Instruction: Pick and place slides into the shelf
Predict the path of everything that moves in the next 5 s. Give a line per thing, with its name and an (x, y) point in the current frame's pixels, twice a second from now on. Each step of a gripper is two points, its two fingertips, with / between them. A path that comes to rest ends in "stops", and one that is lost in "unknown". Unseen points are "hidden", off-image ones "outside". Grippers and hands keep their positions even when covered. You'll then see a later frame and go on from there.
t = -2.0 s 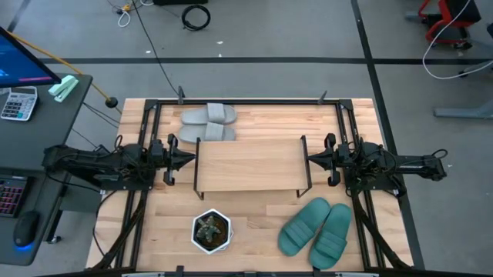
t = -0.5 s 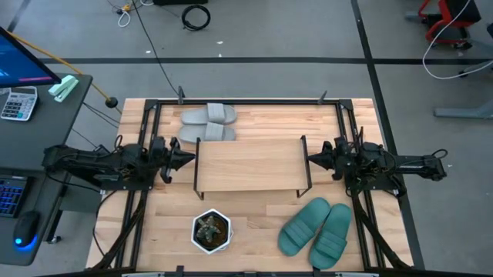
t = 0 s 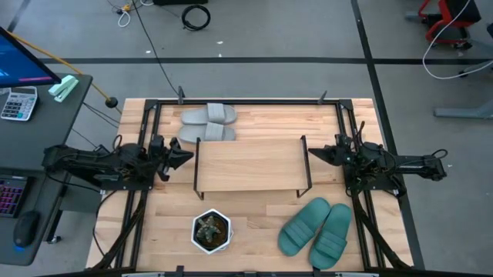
robot's left gripper: (193, 154)/(193, 155) (192, 149)/(192, 149) (199, 134)/(199, 135) (206, 134)/(206, 135) (211, 133)/(211, 135) stops
robot's right gripper: (308, 149)/(308, 149) (309, 145)/(309, 145) (317, 141)/(317, 141) (330, 149)/(329, 149) (340, 177)/(340, 176) (347, 187)/(347, 185) (347, 196)/(347, 190) (342, 210)/(341, 205) (353, 247)/(349, 240) (338, 246)/(336, 238) (334, 243)/(335, 233)

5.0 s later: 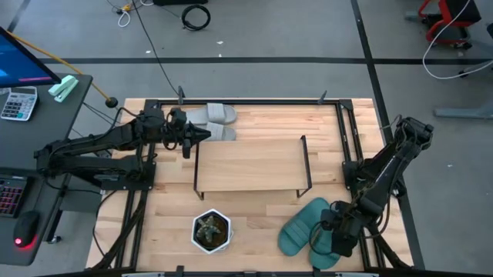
green slide sandal: (330, 237) (329, 240) (327, 243) (327, 245) (331, 249) (344, 244) (321, 207) (292, 176) (278, 165) (271, 134) (268, 128)
robot's right gripper: (334, 243)/(335, 233) (331, 242)/(335, 231) (327, 251)/(329, 242) (327, 251)/(327, 248) (335, 257)/(335, 256) (347, 252)/(347, 251) (320, 214)/(320, 214) (297, 180)/(297, 180) (281, 167)/(281, 167) (275, 138)/(275, 137) (274, 132)/(274, 131)

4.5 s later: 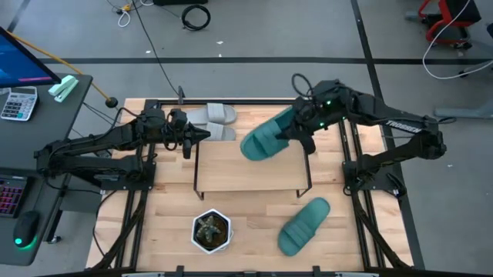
green slide sandal: (271, 134) (268, 128) (264, 122) (259, 111) (257, 112) (256, 115) (256, 116) (256, 118) (262, 126) (269, 134) (276, 144)
robot's left gripper: (210, 133)/(211, 134) (210, 133)/(211, 134) (211, 123)/(211, 124) (217, 113)/(218, 119) (230, 112)/(232, 119) (228, 104)/(230, 111) (229, 107)/(229, 108) (229, 107)/(229, 110) (231, 116)/(231, 122) stops
robot's right gripper: (275, 138)/(275, 137) (274, 132)/(274, 131) (262, 122)/(262, 122) (254, 112)/(254, 112) (254, 111)/(254, 111) (252, 117)/(252, 117) (252, 122)/(252, 122) (251, 123)/(252, 123) (260, 124)/(260, 123) (264, 123)/(264, 123) (278, 152)/(278, 152)

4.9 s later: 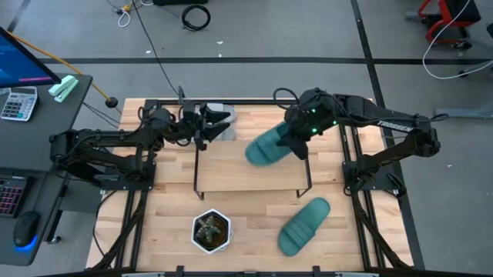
green slide sandal: (275, 142) (280, 155) (286, 168) (285, 170) (284, 172) (291, 172) (294, 175) (300, 188) (298, 188) (296, 188) (293, 187)
robot's left gripper: (230, 114)/(230, 124) (231, 117)/(230, 126) (232, 129)/(228, 138) stops
robot's right gripper: (276, 145)/(276, 145) (282, 167)/(282, 167) (286, 170)/(285, 170) (282, 168)/(282, 167) (285, 176)/(285, 175) (291, 176)/(291, 176) (295, 180)/(295, 180) (300, 188)/(299, 188) (293, 187)/(293, 187) (293, 189)/(293, 189) (296, 191)/(295, 191)

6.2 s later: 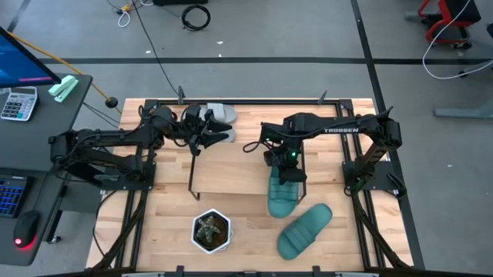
green slide sandal: (284, 184) (279, 174) (280, 172) (279, 170) (280, 171) (279, 170) (277, 167) (275, 165) (278, 169) (282, 173) (284, 176)
robot's right gripper: (281, 181)/(281, 181) (277, 171)/(276, 171) (279, 173)/(279, 172) (276, 171)/(276, 170) (281, 173)/(281, 173) (282, 177)/(282, 176) (277, 171)/(277, 171) (277, 167)/(276, 167) (285, 179)/(284, 178) stops

